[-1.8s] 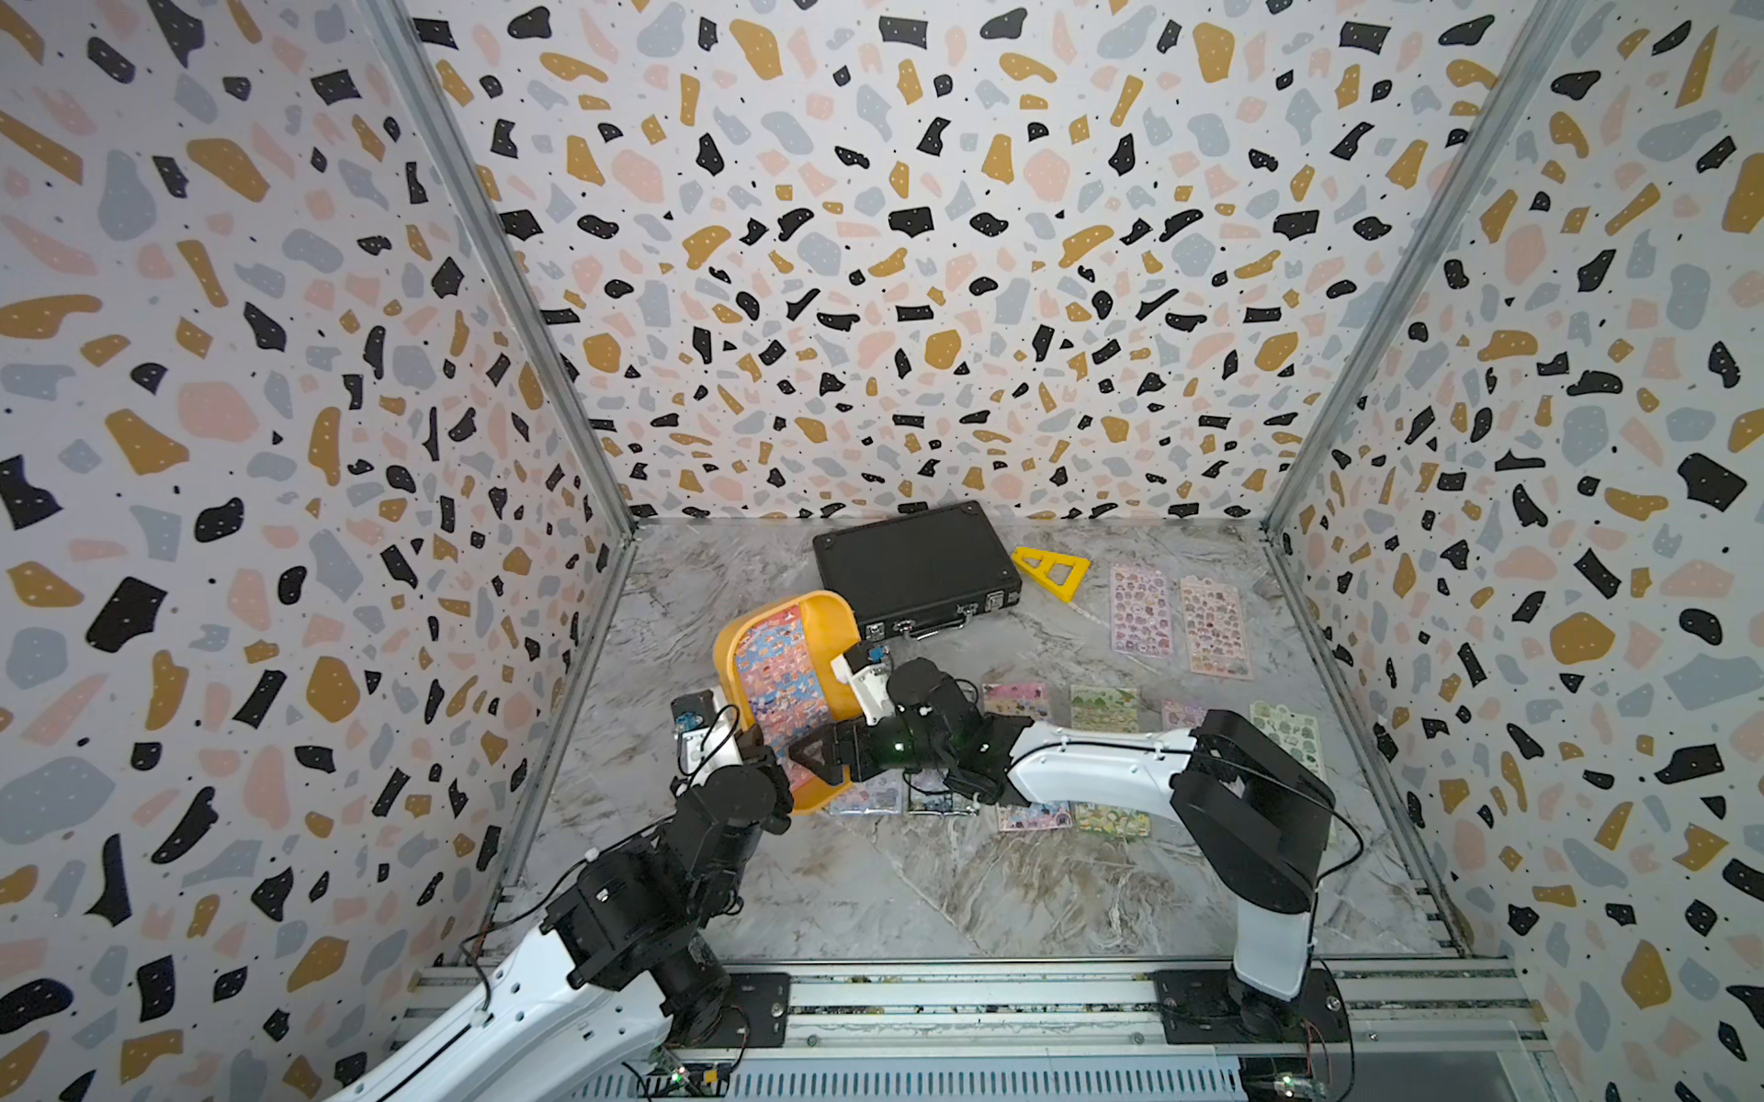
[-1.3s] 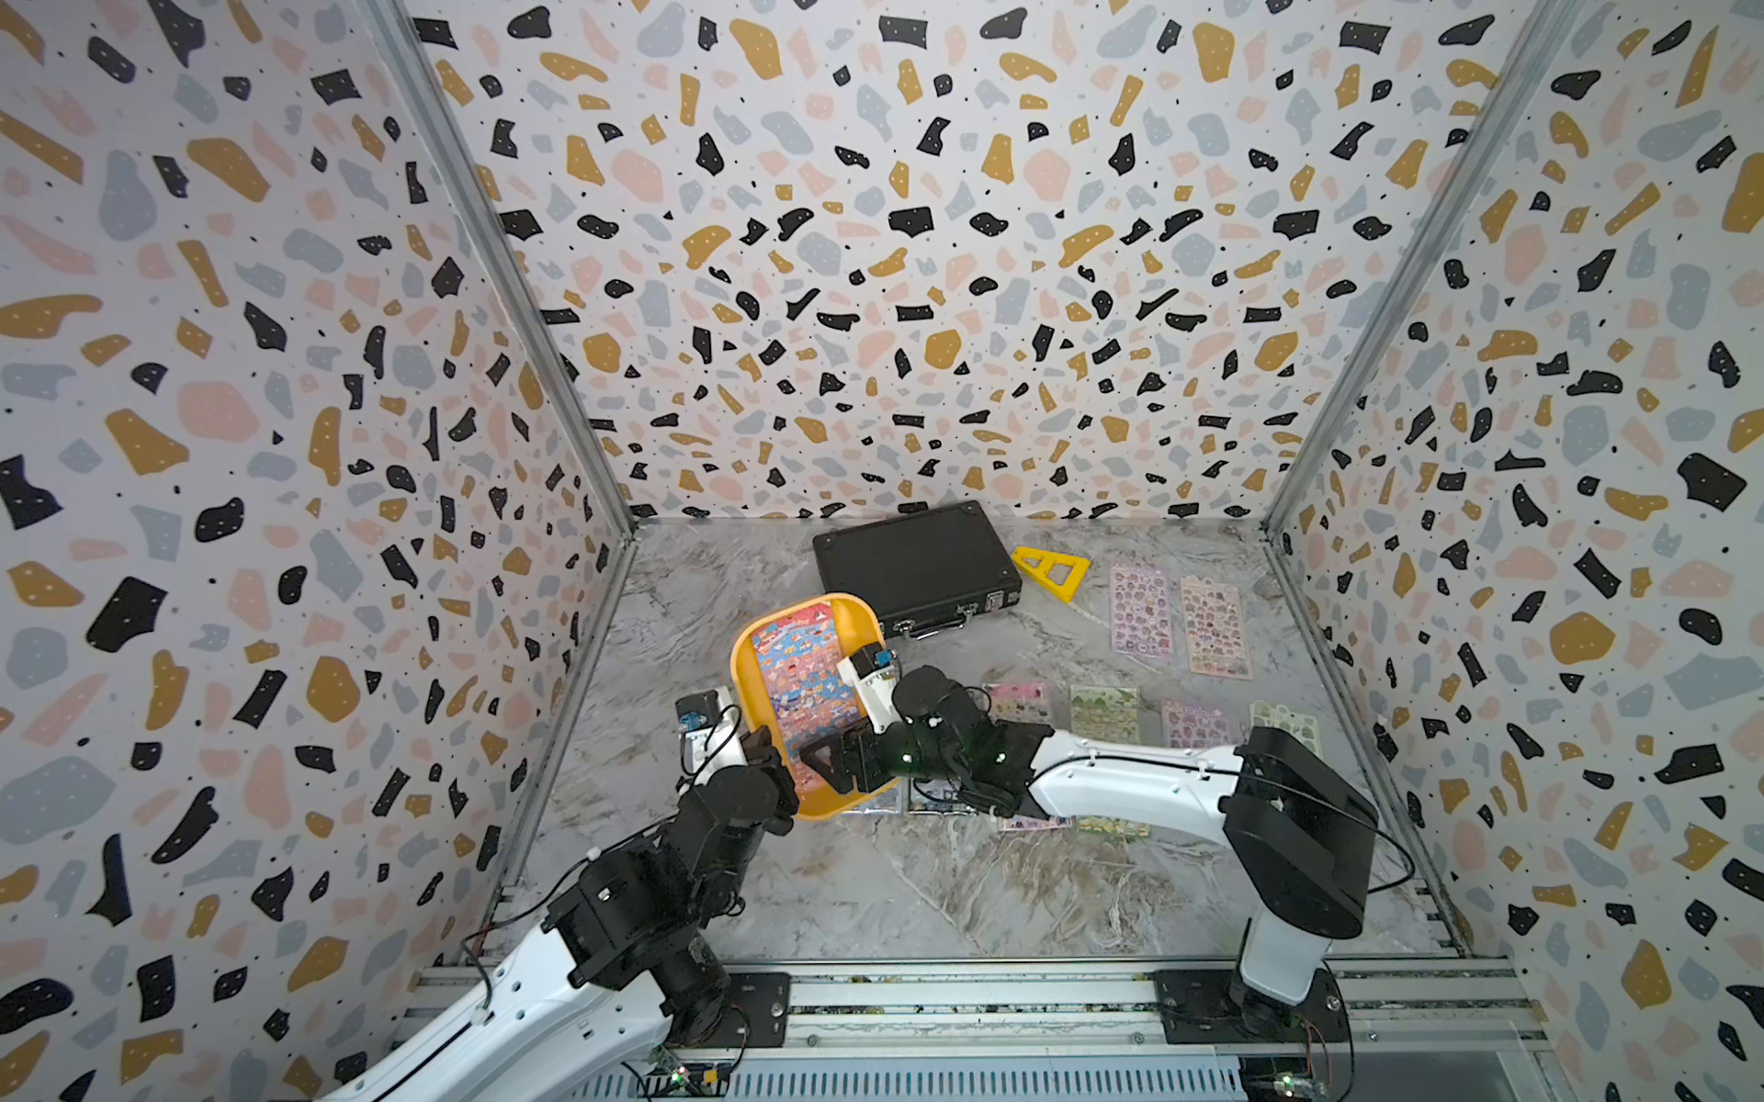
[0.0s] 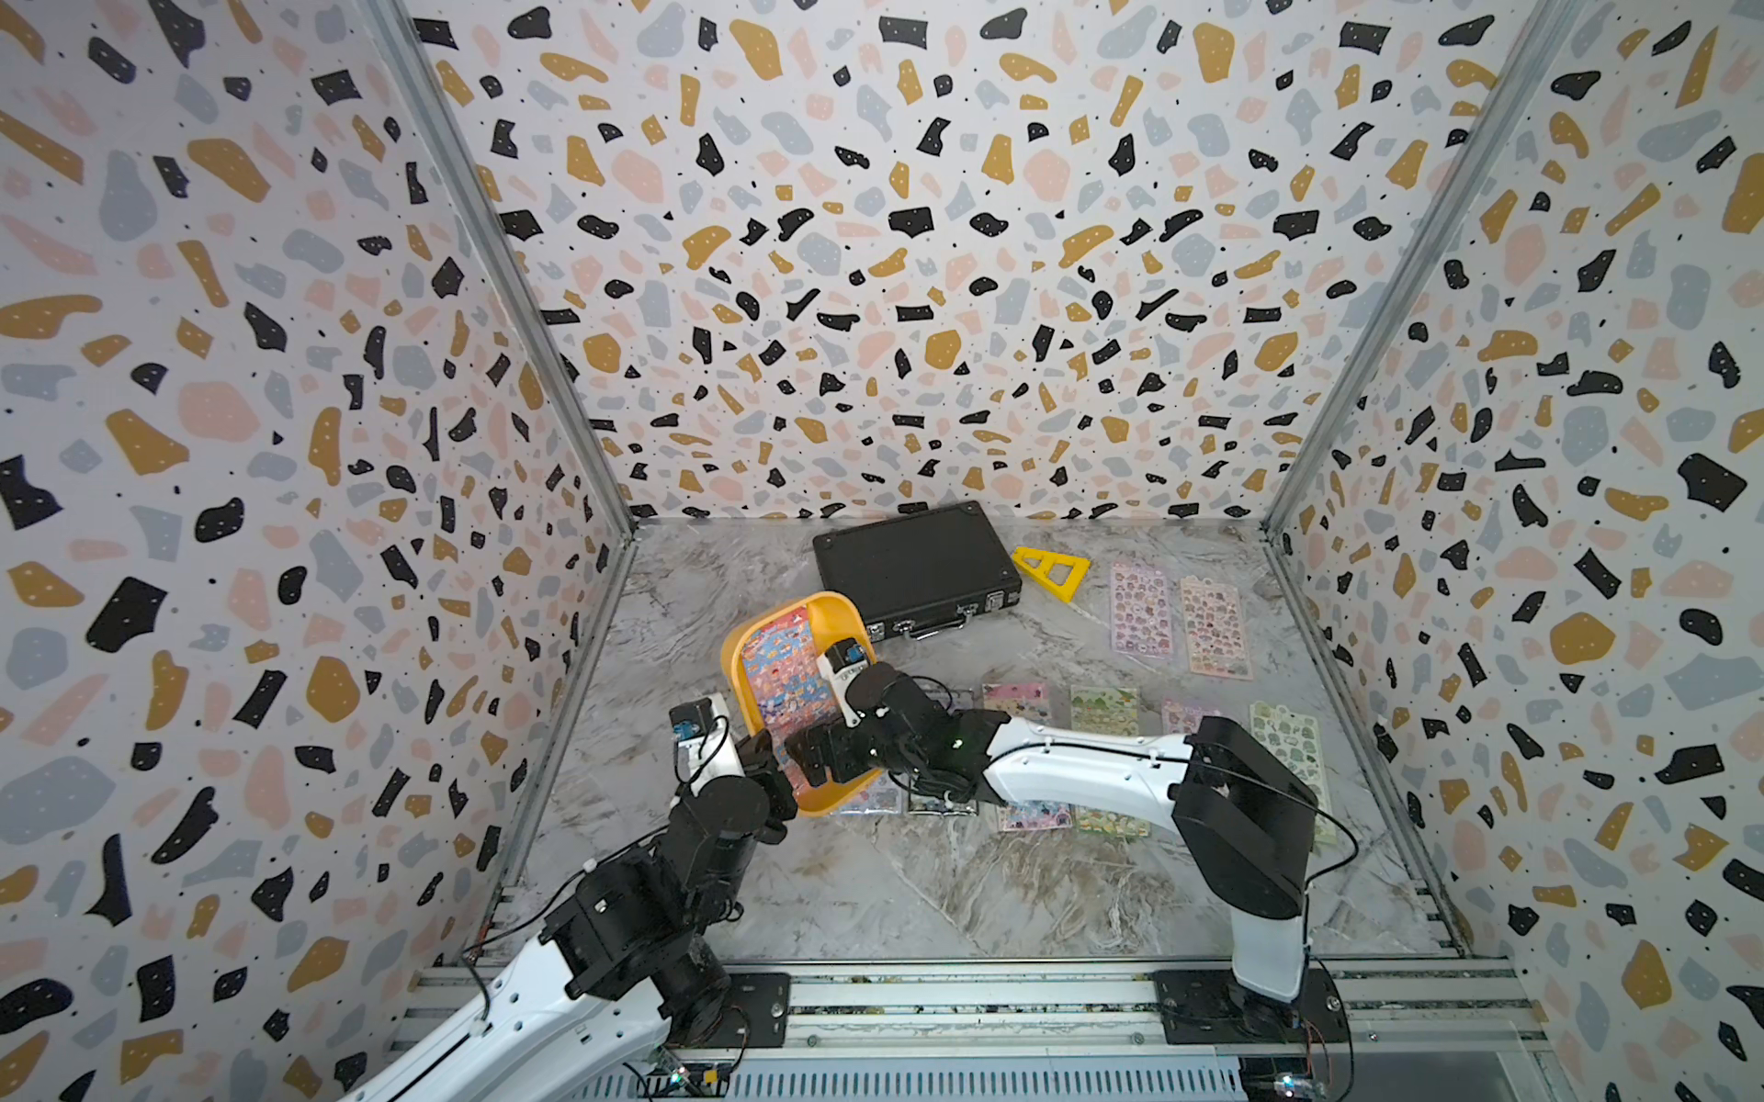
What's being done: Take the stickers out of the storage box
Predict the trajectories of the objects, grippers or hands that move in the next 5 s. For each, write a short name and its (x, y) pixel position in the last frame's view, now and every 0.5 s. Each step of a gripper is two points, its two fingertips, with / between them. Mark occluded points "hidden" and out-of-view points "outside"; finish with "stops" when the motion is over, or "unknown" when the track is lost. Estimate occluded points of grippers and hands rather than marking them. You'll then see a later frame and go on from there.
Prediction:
yellow storage box: (802, 703) (805, 705) (808, 711) (805, 716) (820, 721) (829, 723) (834, 718) (849, 712) (852, 711) (849, 698) (829, 656)
red and blue sticker sheet: (794, 700) (788, 705) (791, 719) (789, 729) (801, 735) (816, 736) (831, 729) (844, 723) (849, 723) (859, 718) (884, 697)
robot's left gripper: (767, 734)/(770, 734) (761, 736)/(764, 735) (762, 743)/(765, 742) (761, 748)/(764, 746) (772, 748)/(775, 746) (776, 742)/(779, 741) (793, 740)/(795, 739) (808, 733)/(811, 732) (807, 737)/(809, 736) (805, 730)/(808, 728) (783, 694)/(785, 692)
robot's right gripper: (789, 742)/(845, 718) (793, 758)/(829, 740) (813, 763)/(837, 756) (818, 769)/(838, 768) (834, 774)/(848, 776) (868, 753)/(880, 760) (875, 750)/(891, 756) (878, 752)/(902, 753) (877, 753)/(886, 755) (886, 754)/(887, 754) (914, 732)/(915, 732)

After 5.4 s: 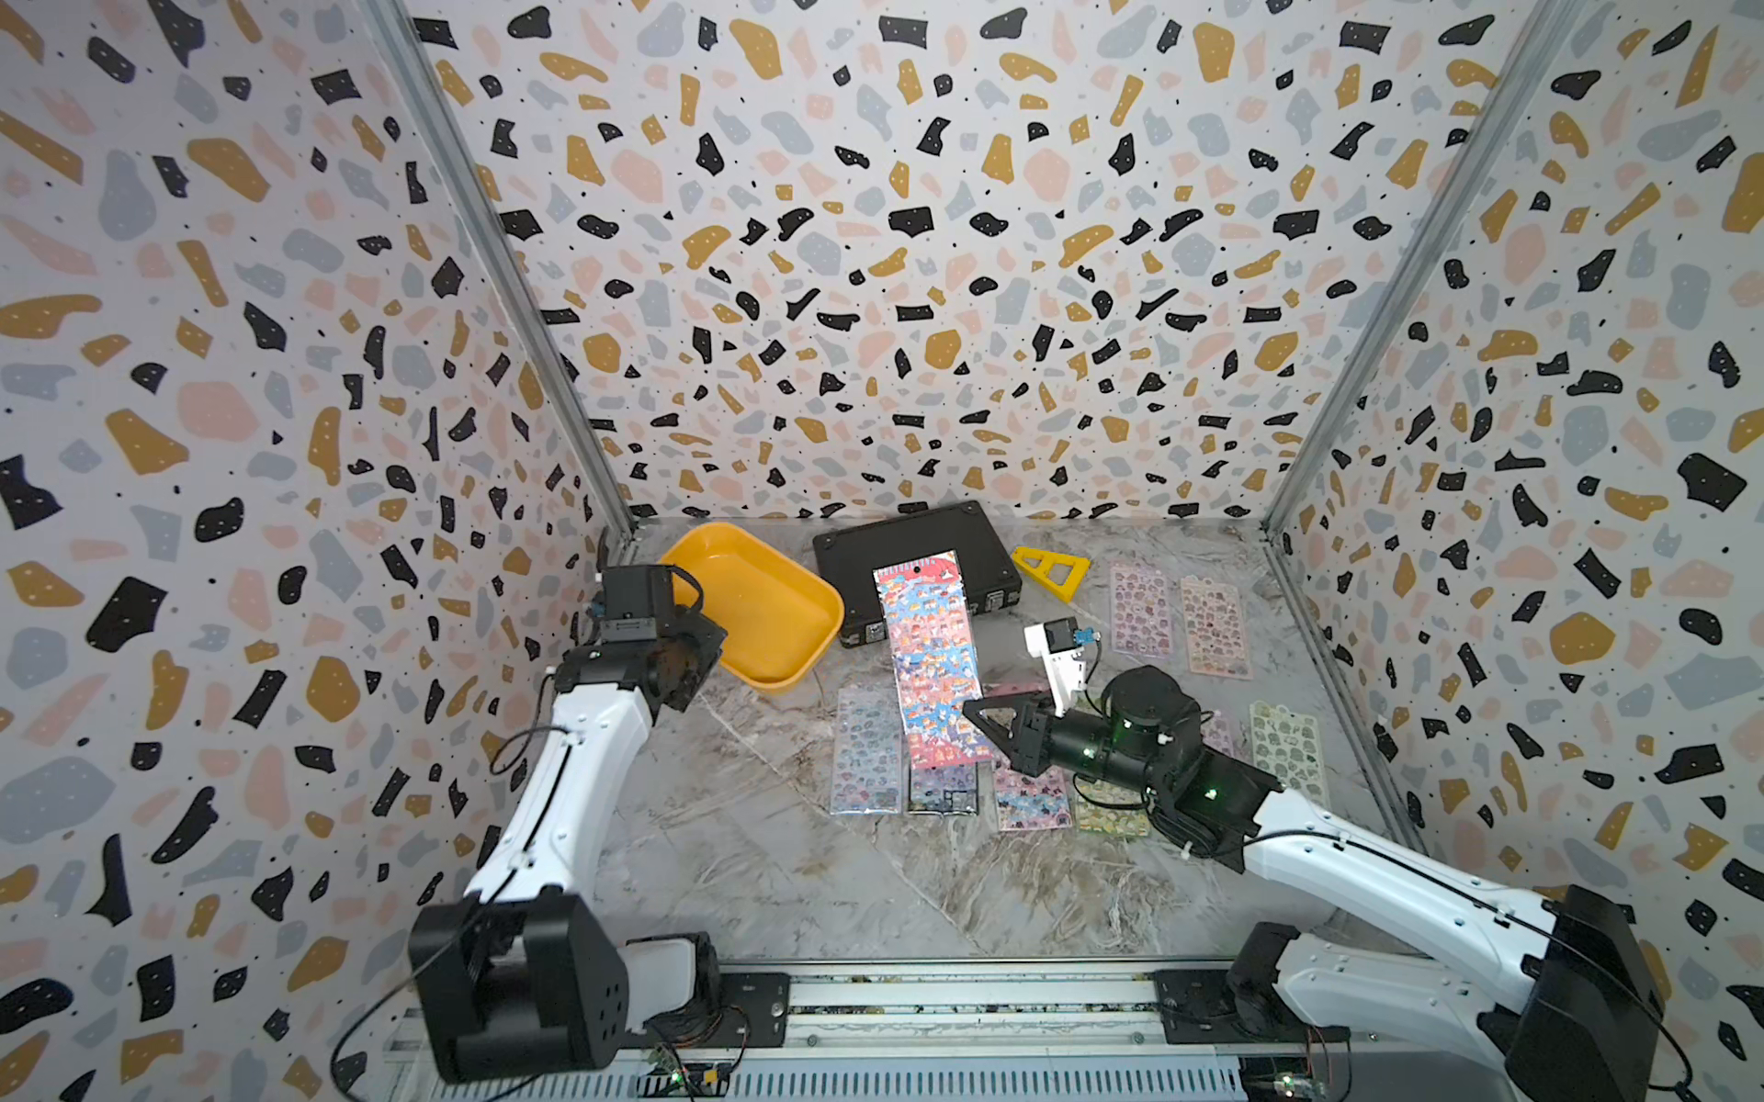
red and blue sticker sheet: (934, 661) (943, 680) (940, 683) (981, 667) (995, 645) (975, 649) (971, 643) (965, 640) (871, 665) (802, 728) (787, 743)
robot's left gripper: (704, 649)/(705, 646) (695, 625)/(695, 622) (692, 645)/(714, 596) (758, 581)/(793, 528) (913, 645)/(944, 623) (943, 659)/(971, 644) (929, 652)/(955, 638) (953, 644)/(954, 644) (864, 662)/(864, 662) (790, 739)/(790, 739) (768, 757)/(770, 757)
robot's right gripper: (965, 707)/(967, 706) (968, 719)/(969, 719) (966, 721)/(967, 721) (1003, 703)/(1004, 703) (1015, 678)/(1015, 679) (996, 671)/(996, 672) (996, 667)/(996, 668) (994, 670)/(994, 672) (1002, 669)/(1008, 681) (1026, 693)/(1048, 700) (1024, 701)/(1046, 707)

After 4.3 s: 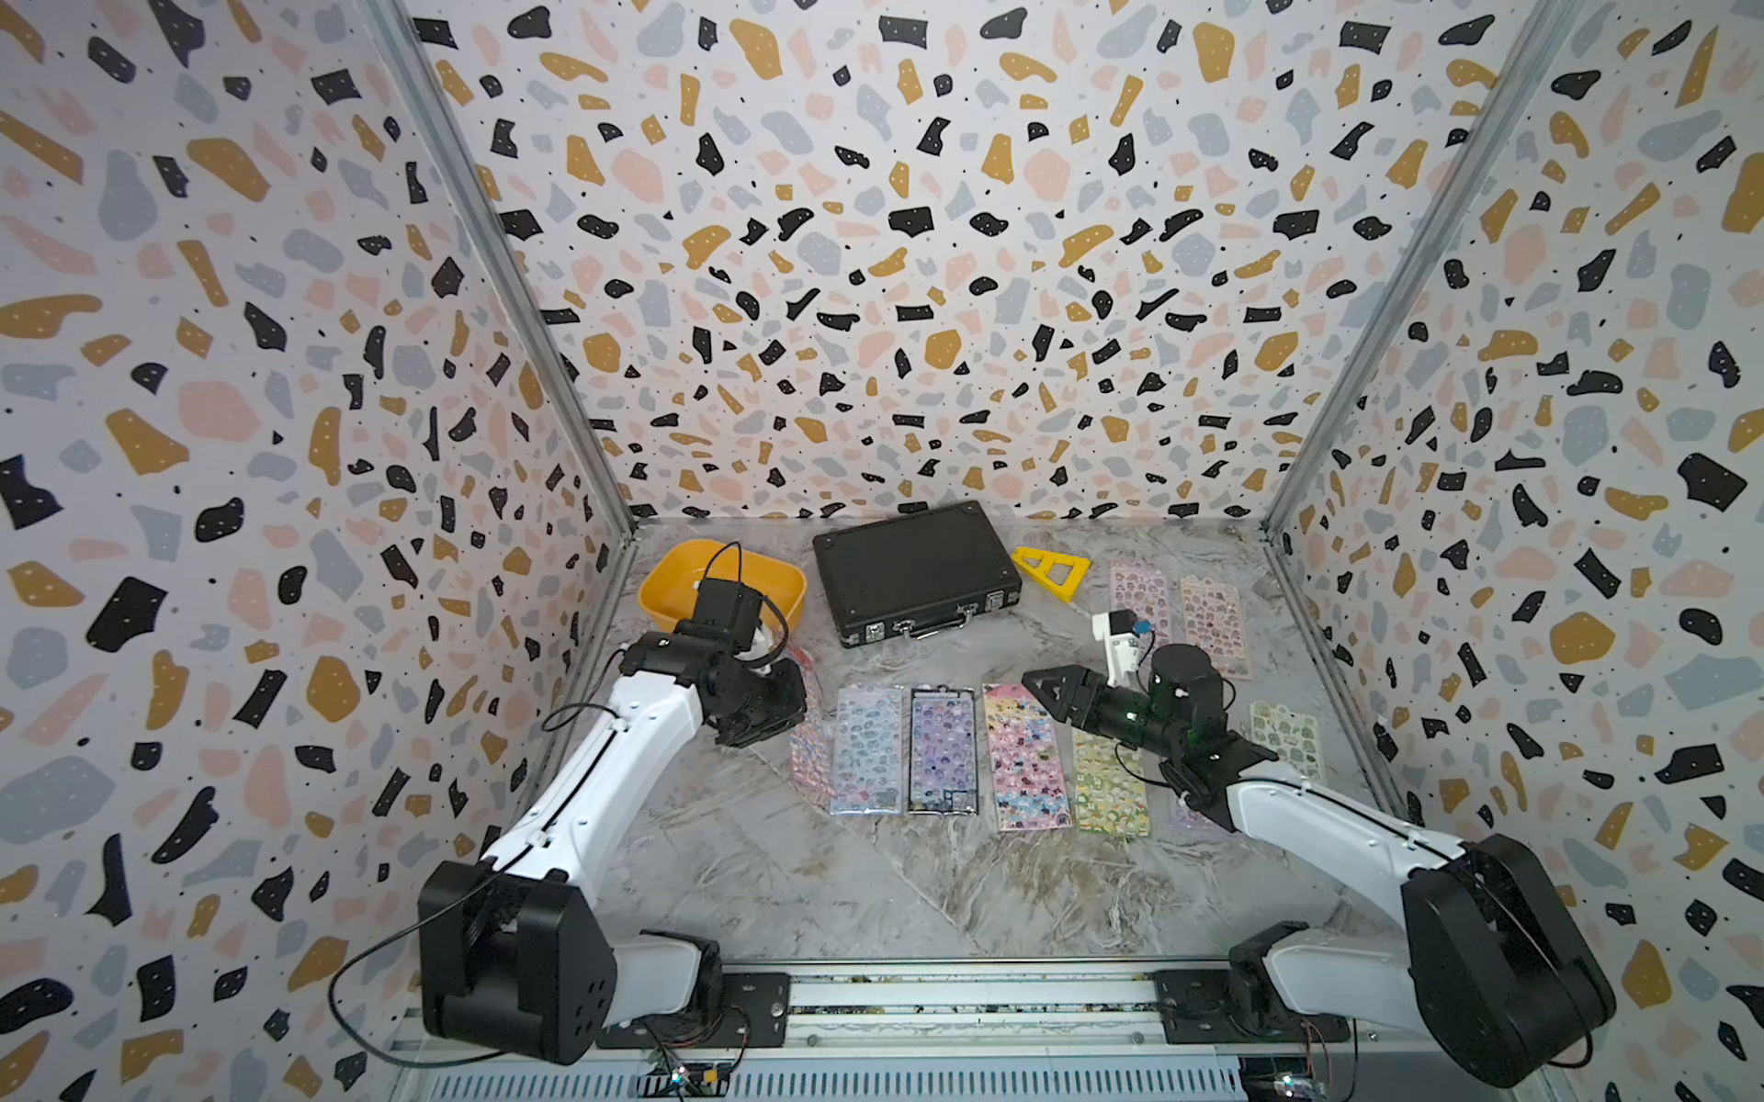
red and blue sticker sheet: (808, 722) (793, 737) (778, 752) stops
robot's left gripper: (802, 716)/(802, 716) (776, 750)/(776, 750) (747, 765)/(767, 760) (720, 766)/(766, 756) (738, 737)/(801, 721) (642, 718)/(719, 685) (621, 647)/(704, 620) (635, 688)/(706, 668) (673, 700)/(743, 687) stops
robot's right gripper: (1023, 679)/(1041, 686) (1026, 699)/(1048, 706) (1023, 701)/(1046, 707) (1023, 702)/(1046, 708) (1028, 699)/(1053, 705) (1130, 683)/(1196, 708) (1164, 673)/(1237, 696) (1172, 700)/(1246, 702) (1161, 700)/(1233, 699) (1172, 667)/(1243, 671) (1171, 679)/(1242, 682)

